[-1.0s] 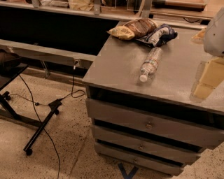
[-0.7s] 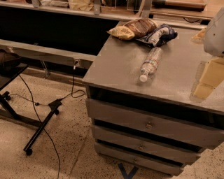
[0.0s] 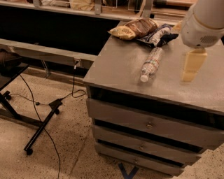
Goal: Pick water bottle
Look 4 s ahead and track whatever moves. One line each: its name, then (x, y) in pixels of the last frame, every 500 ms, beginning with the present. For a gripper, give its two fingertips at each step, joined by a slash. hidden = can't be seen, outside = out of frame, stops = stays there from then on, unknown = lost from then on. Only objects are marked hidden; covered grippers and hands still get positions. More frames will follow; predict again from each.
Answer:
clear plastic water bottle: (152, 64) (152, 64) (152, 64) (152, 64) (152, 64) (152, 64) (152, 64) (148, 61) (146, 54)
robot gripper with yellow fingers: (186, 83)/(172, 31) (176, 76)/(156, 30) (167, 69)/(140, 30) (171, 74)/(141, 37) (171, 77)/(139, 43) (167, 77)/(136, 50) (161, 76)/(140, 59) (153, 69)/(139, 57) (150, 63)/(137, 50)

